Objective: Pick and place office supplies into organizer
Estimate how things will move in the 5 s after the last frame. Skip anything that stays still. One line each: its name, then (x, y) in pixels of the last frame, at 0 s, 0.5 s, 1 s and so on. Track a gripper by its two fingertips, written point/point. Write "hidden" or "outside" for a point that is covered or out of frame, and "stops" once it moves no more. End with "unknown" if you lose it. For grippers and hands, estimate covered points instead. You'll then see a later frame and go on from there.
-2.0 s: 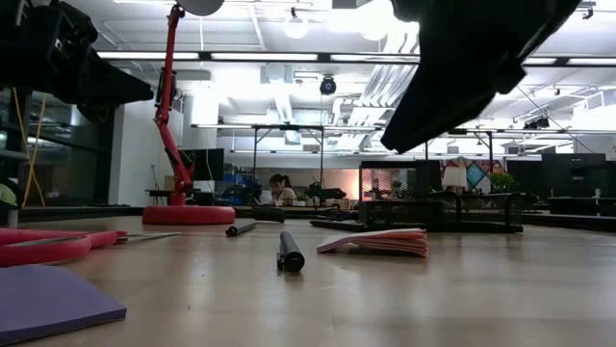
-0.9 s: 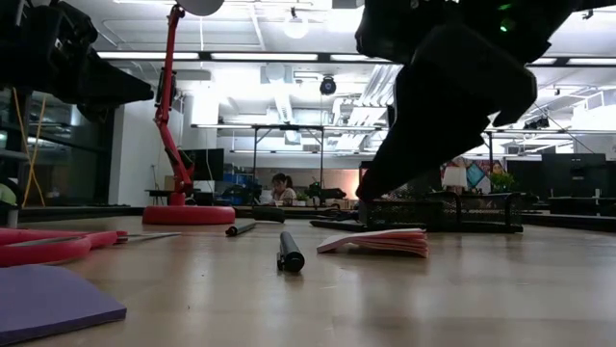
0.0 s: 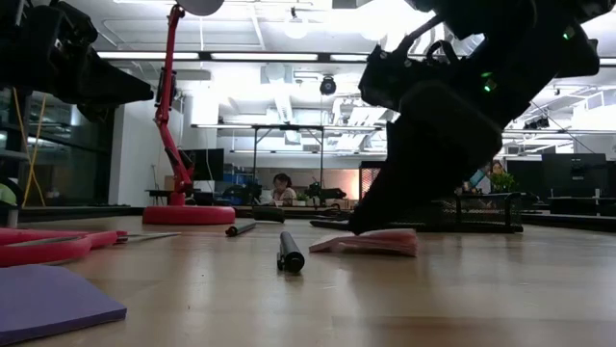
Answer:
pink sticky note pad: (368, 242) (368, 242) (368, 242) (368, 242) (365, 237) (367, 230) (339, 191) (347, 182) (425, 166) (498, 139) (477, 156)
robot's right gripper: (353, 230)/(362, 225) (335, 207)/(347, 209) (333, 207)/(350, 207) (346, 224)/(357, 217) (357, 256)/(368, 240) (359, 251)/(373, 241) (320, 202)/(346, 201) (314, 182)/(351, 188) (391, 172)/(430, 176) (457, 147)/(501, 147) (444, 168)/(484, 161)

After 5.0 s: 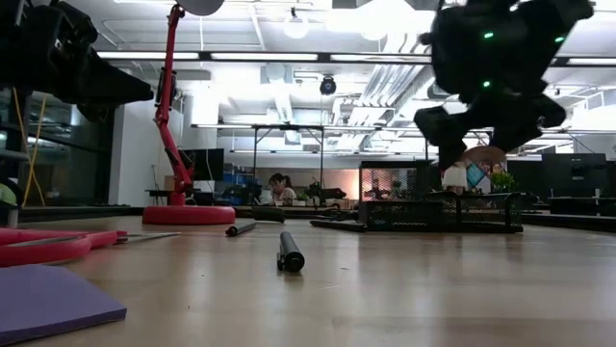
pink sticky note pad: (477, 156) (475, 163) (476, 170) (475, 193) (476, 222) (484, 224) stops
black pen: (338, 226) (338, 226) (338, 226) (338, 226) (336, 226) (330, 226) (322, 227) stops
robot's right gripper: (444, 168)/(484, 161) (445, 179)/(484, 167) (449, 190)/(488, 177) (442, 193)/(481, 178) (440, 191)/(486, 175) (449, 188)/(499, 179) (445, 177)/(492, 167) (414, 116)/(456, 118) (365, 12)/(397, 56) (330, 76)/(377, 119) (277, 110)/(334, 143)

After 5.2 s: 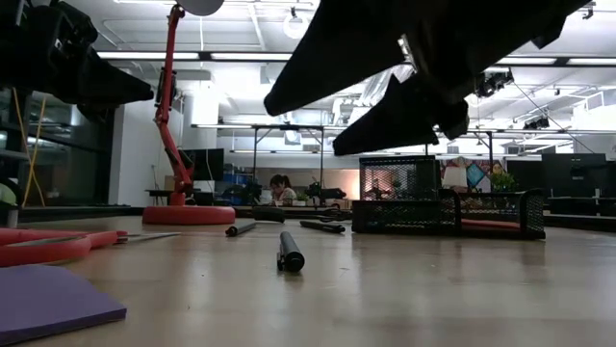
black pen with clip: (290, 251) (290, 251) (290, 251) (290, 251) (290, 251) (290, 251) (290, 251) (290, 251) (295, 251) (309, 250) (317, 244)
robot's right gripper: (272, 110)/(330, 150) (270, 106)/(331, 150) (229, 145)/(304, 163) (236, 176)/(321, 174) (243, 202)/(333, 211) (232, 216)/(321, 223) (235, 231)/(324, 233) (258, 253)/(328, 248) (279, 259)/(325, 254) (300, 264)/(309, 262) (300, 252)/(307, 250)

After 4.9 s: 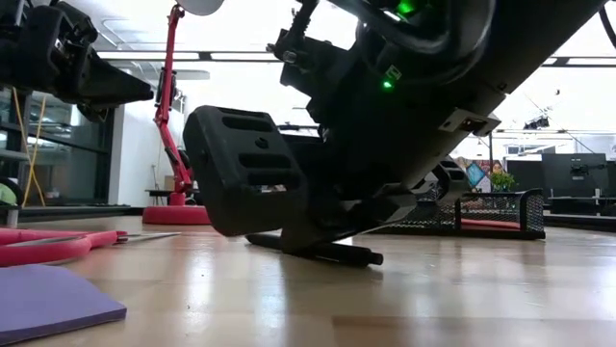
black pen with clip: (314, 249) (331, 224) (355, 172) (392, 73) (405, 82) (398, 99) (396, 109) (397, 115) (398, 119) (399, 142) (402, 187)
robot's right gripper: (302, 259)/(308, 257) (316, 230)/(321, 228) (333, 180)/(336, 179) (383, 80)/(385, 80) (401, 94)/(402, 94) (392, 108)/(394, 108) (394, 115)/(396, 115) (395, 116)/(397, 117) (397, 119)/(400, 119) (394, 121)/(400, 121) (389, 121)/(403, 121)

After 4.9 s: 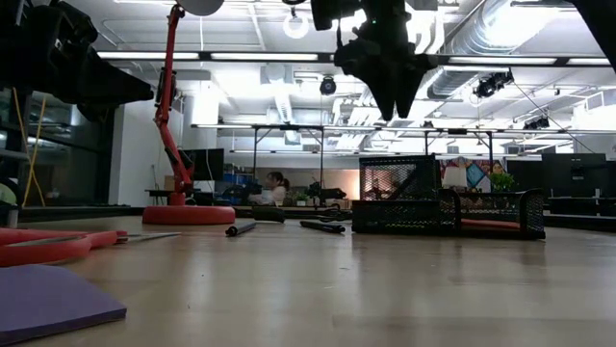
robot's right gripper: (389, 122)/(403, 121) (370, 99)/(386, 106) (256, 17)/(275, 36) (235, 89)/(258, 98) (236, 134)/(260, 136) (277, 174)/(298, 169) (282, 174)/(304, 169) (117, 95)/(155, 109) outside (469, 28)/(450, 50) (491, 38)/(475, 65)

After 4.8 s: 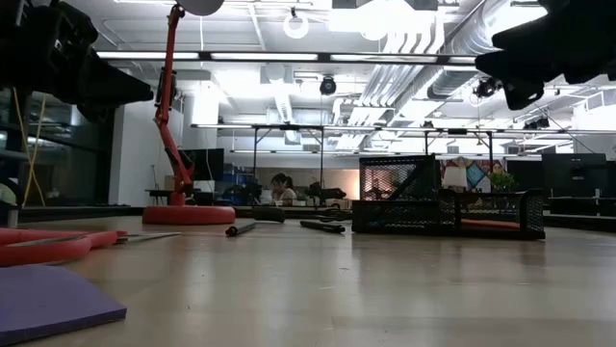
robot's left gripper: (153, 85)/(152, 81) (153, 85)/(152, 81) (153, 84)/(152, 79) (110, 71)/(103, 60) (103, 134)/(101, 123) (98, 119)/(95, 108) (112, 144)/(108, 139) (70, 110)/(59, 106) outside outside outside
robot's right gripper: (490, 43)/(473, 62) (490, 46)/(477, 75) (491, 47)/(477, 77) (491, 48)/(477, 79) (491, 48)/(477, 78) (492, 49)/(477, 80) (493, 67)/(480, 94) (497, 84)/(483, 110) (497, 89)/(484, 114) (498, 95)/(486, 118) (502, 98)/(488, 122)

